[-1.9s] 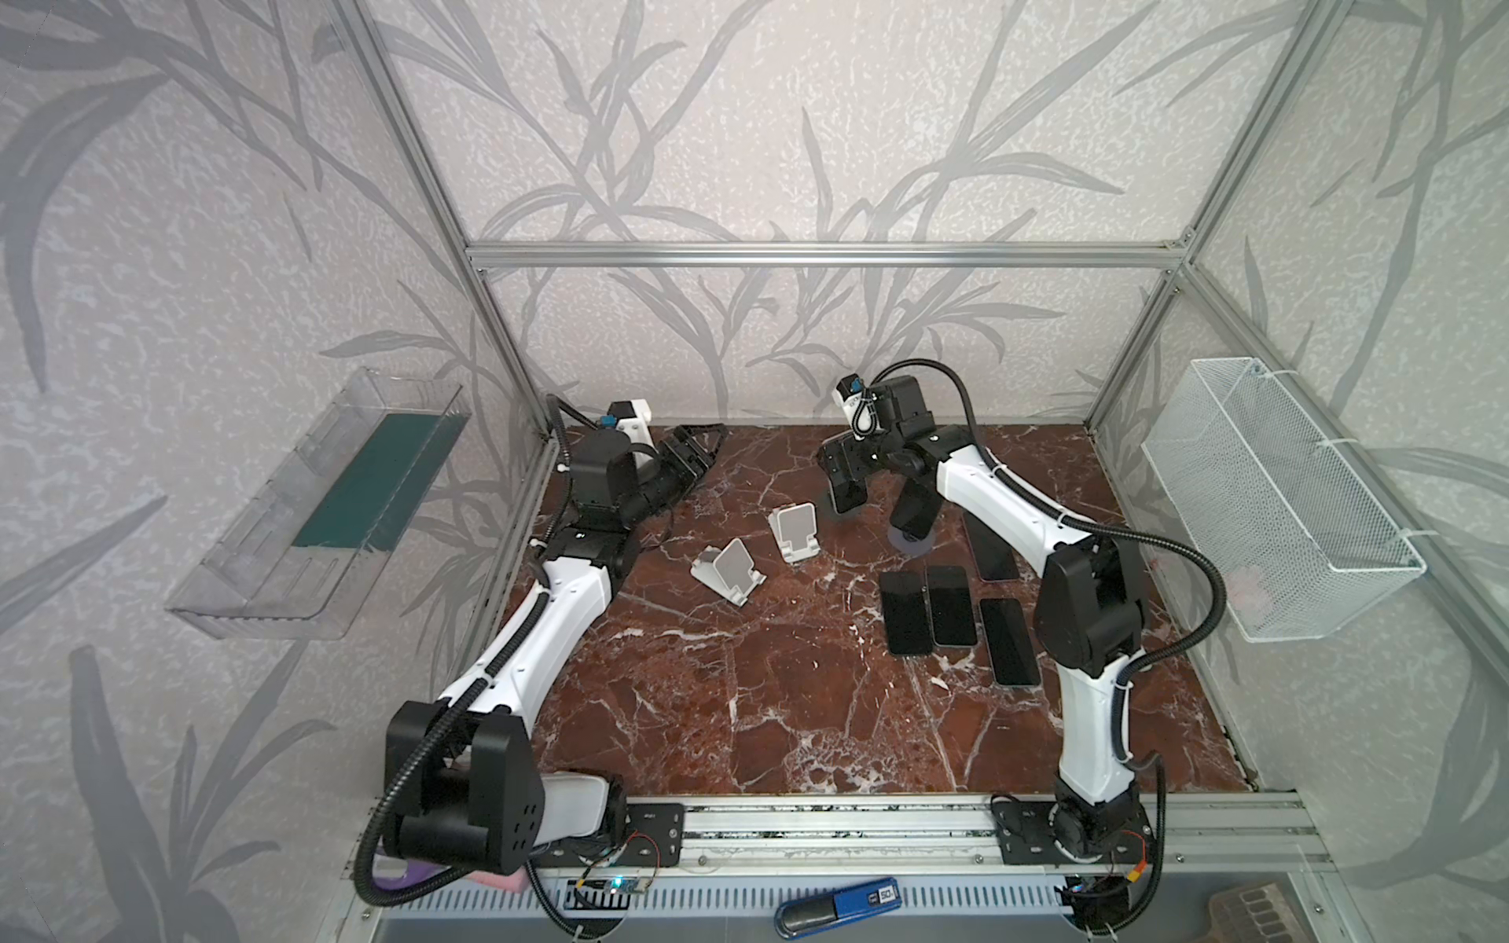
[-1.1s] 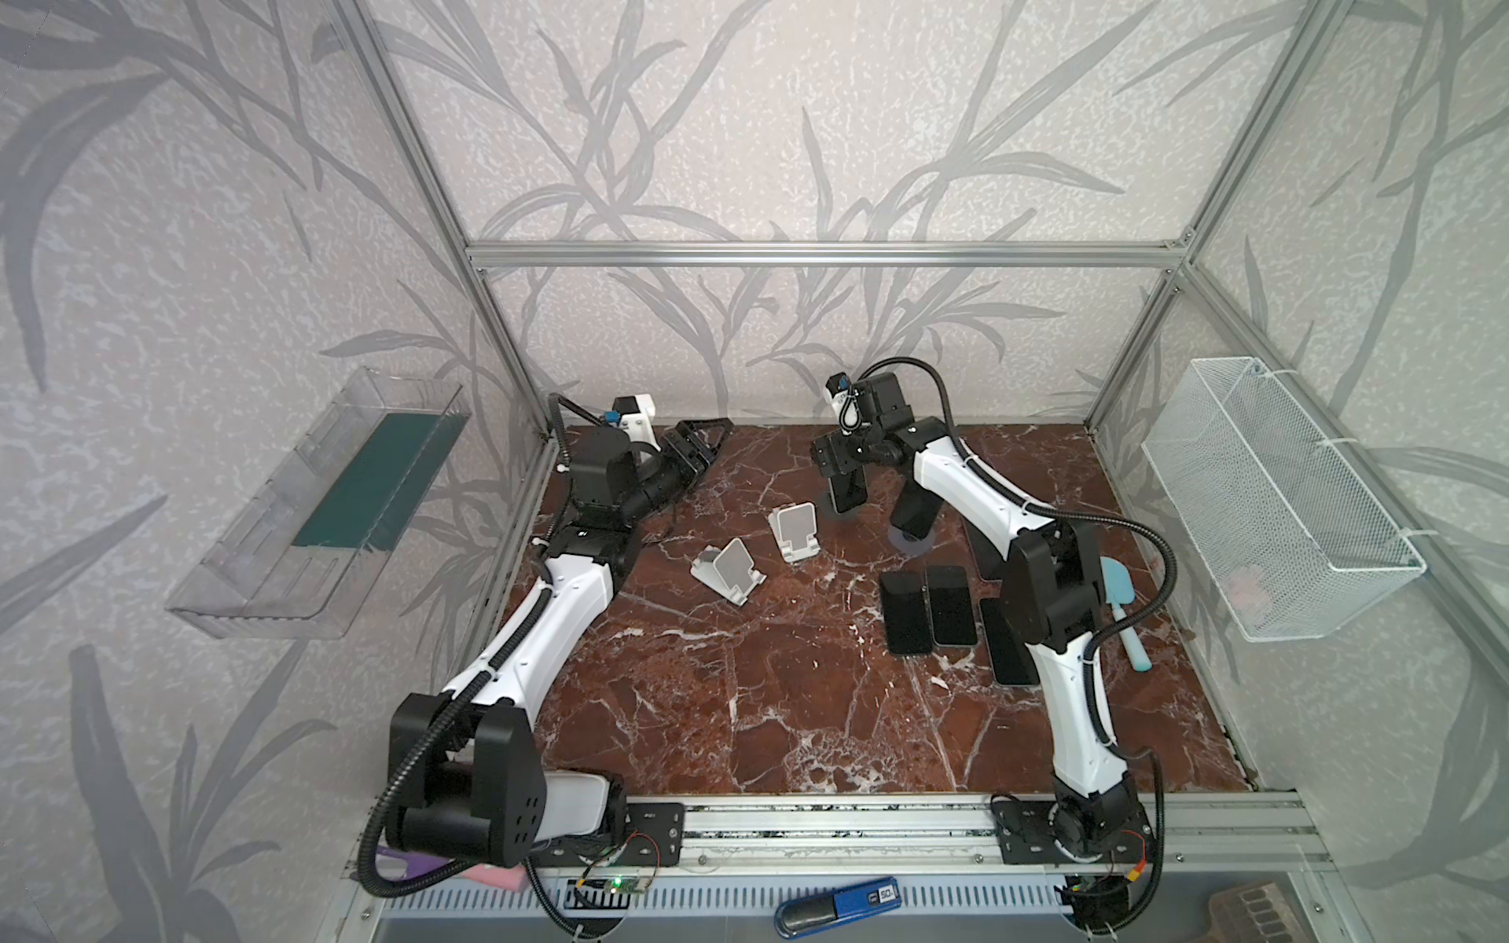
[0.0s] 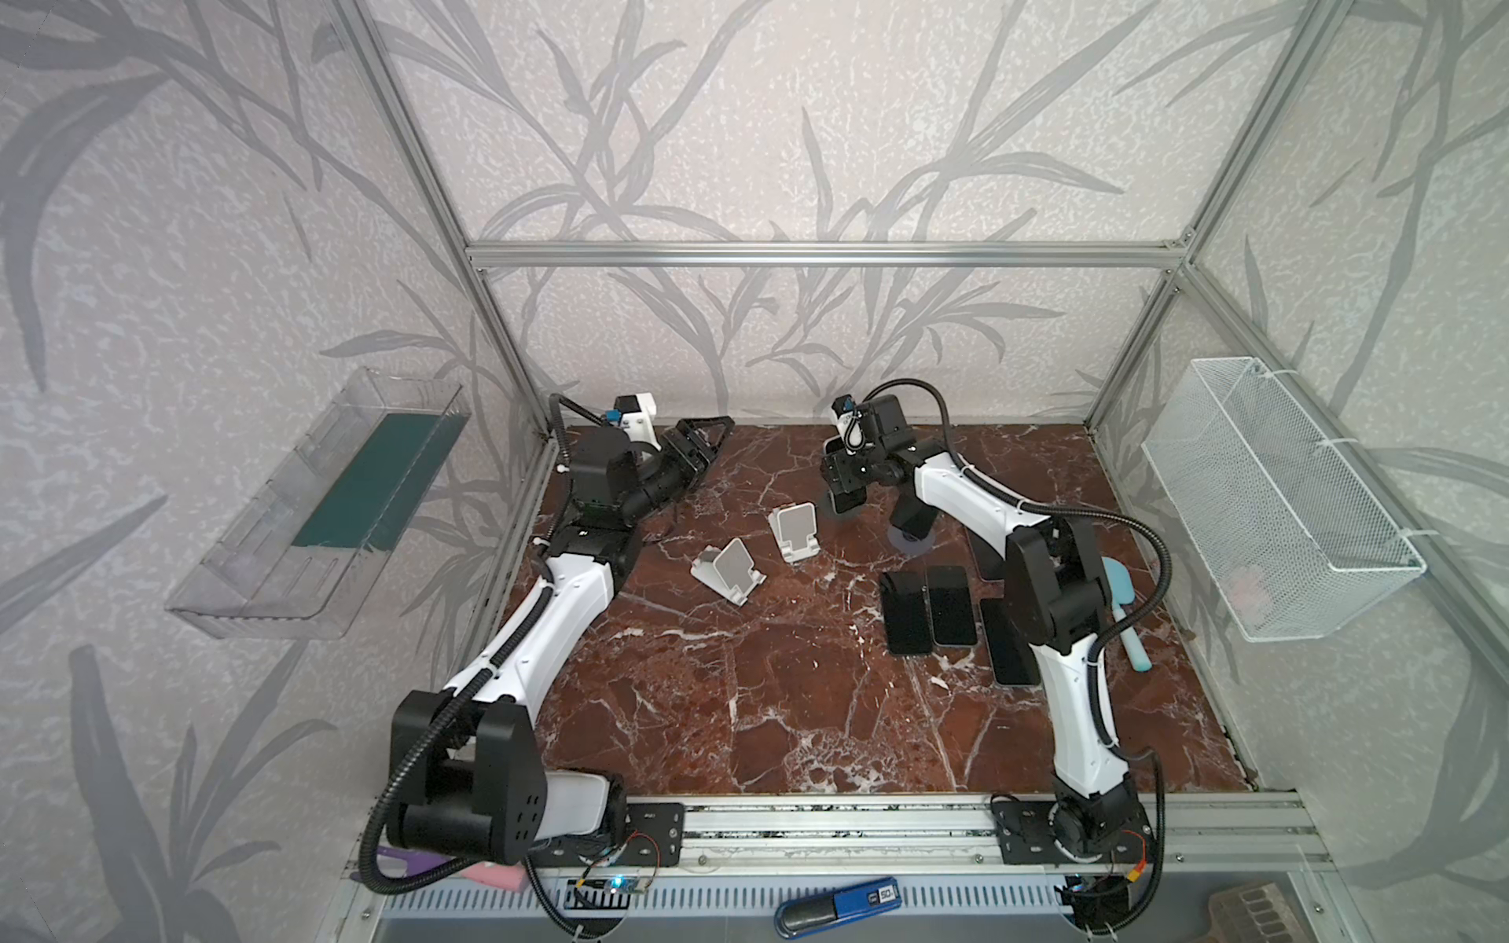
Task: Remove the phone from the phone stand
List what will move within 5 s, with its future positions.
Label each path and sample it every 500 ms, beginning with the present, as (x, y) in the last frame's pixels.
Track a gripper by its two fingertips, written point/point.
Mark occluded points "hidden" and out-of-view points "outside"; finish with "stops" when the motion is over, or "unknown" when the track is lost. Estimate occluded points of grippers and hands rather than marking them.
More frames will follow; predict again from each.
black phone with light edge: (842, 474) (844, 466) (861, 451) (887, 460) (891, 523) (872, 578) (855, 618) stops
robot's right gripper: (822, 471)/(853, 458) (824, 461)/(855, 448) (836, 423)/(872, 411) (859, 452)/(898, 440) (866, 513)/(907, 499) (849, 567)/(890, 559) (832, 608)/(871, 603) (822, 609)/(860, 604) (819, 604)/(857, 600) (820, 605)/(859, 600) (830, 603)/(872, 600)

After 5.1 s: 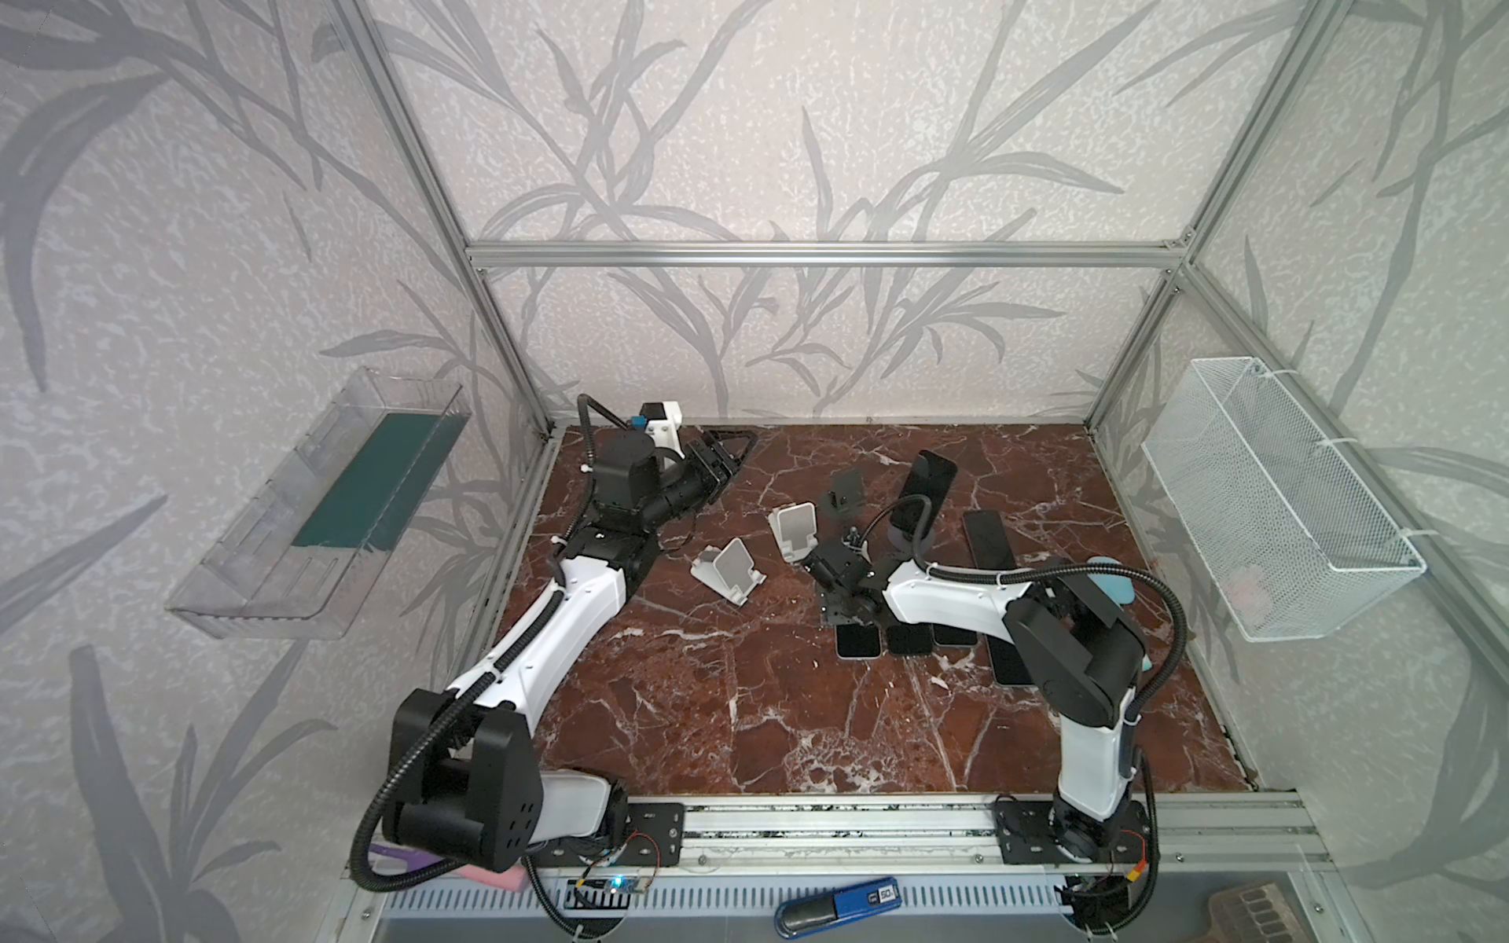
robot's left gripper: (740, 457)/(755, 437) (741, 457)/(757, 437) (743, 457)/(759, 437) (749, 464)/(776, 439) (765, 481)/(808, 465) (878, 489)/(928, 508) (900, 470)/(950, 491) (911, 465)/(959, 488) (913, 482)/(958, 505) stops
robot's right gripper: (832, 602)/(875, 600) (833, 602)/(875, 600) (832, 605)/(877, 594) (869, 548)/(922, 537) (983, 538)/(1033, 553) (1012, 547)/(1049, 576) (1008, 543)/(1042, 572) stops

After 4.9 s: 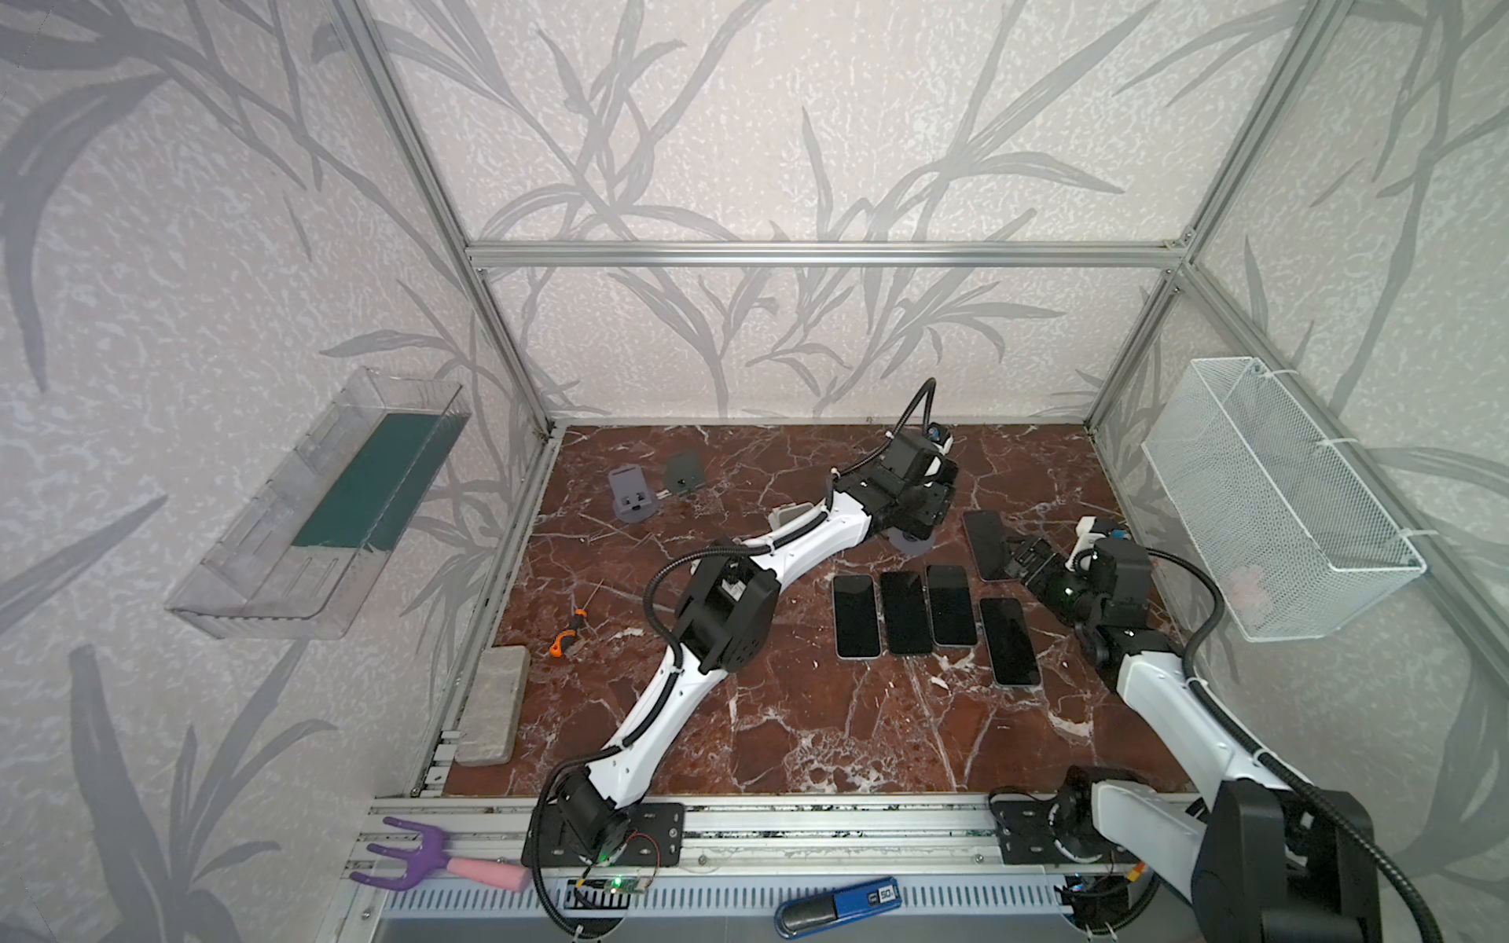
black phone with dark edge: (924, 493) (931, 477) (863, 483) (797, 593) (796, 619) (801, 628) (800, 620) (803, 617) stops
robot's left gripper: (921, 480)/(953, 497) (920, 461)/(954, 479) (844, 459)/(886, 473) (771, 576)/(812, 575) (778, 608)/(817, 604) (783, 623)/(822, 620) (782, 614)/(820, 611) (788, 611)/(826, 609) stops

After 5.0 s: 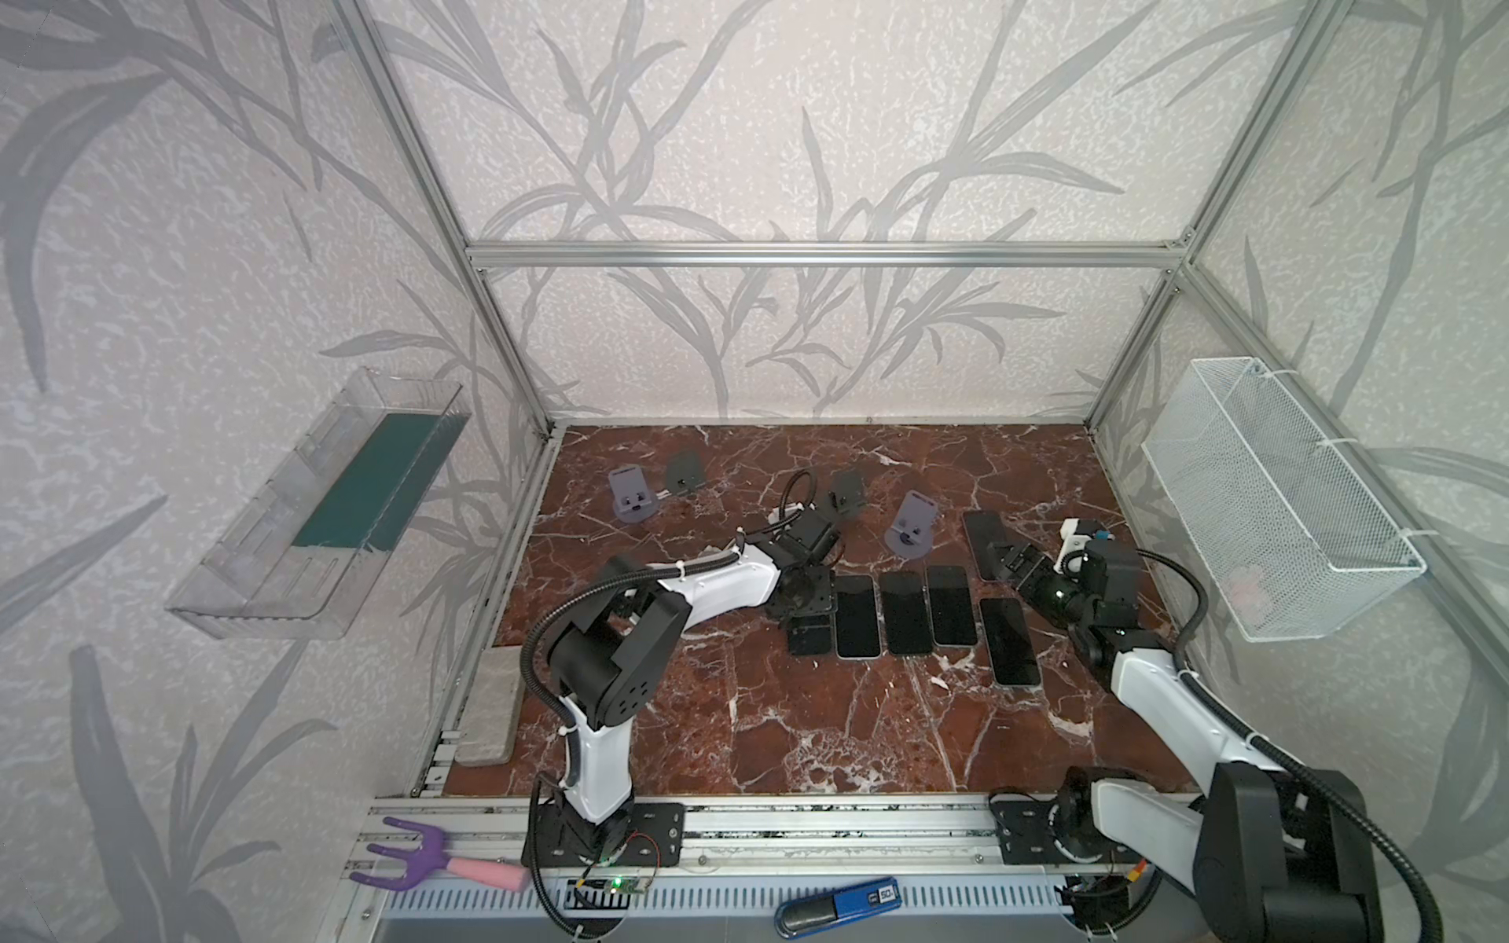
robot's left gripper: (794, 610)/(831, 606) (793, 611)/(830, 606) (785, 616)/(824, 614) (784, 616)/(827, 614) (773, 593)/(830, 597) (689, 524)/(756, 537) (589, 566)/(652, 553) (583, 545)/(641, 535) stops
robot's right gripper: (988, 548)/(1019, 574) (990, 544)/(1020, 570) (991, 541)/(1021, 566) (991, 541)/(1022, 566) (990, 540)/(1020, 565) (984, 522)/(1025, 533) (987, 511)/(1044, 510) (975, 555)/(1032, 547) (959, 572)/(1012, 559) (963, 546)/(1017, 537) (962, 546)/(1016, 538)

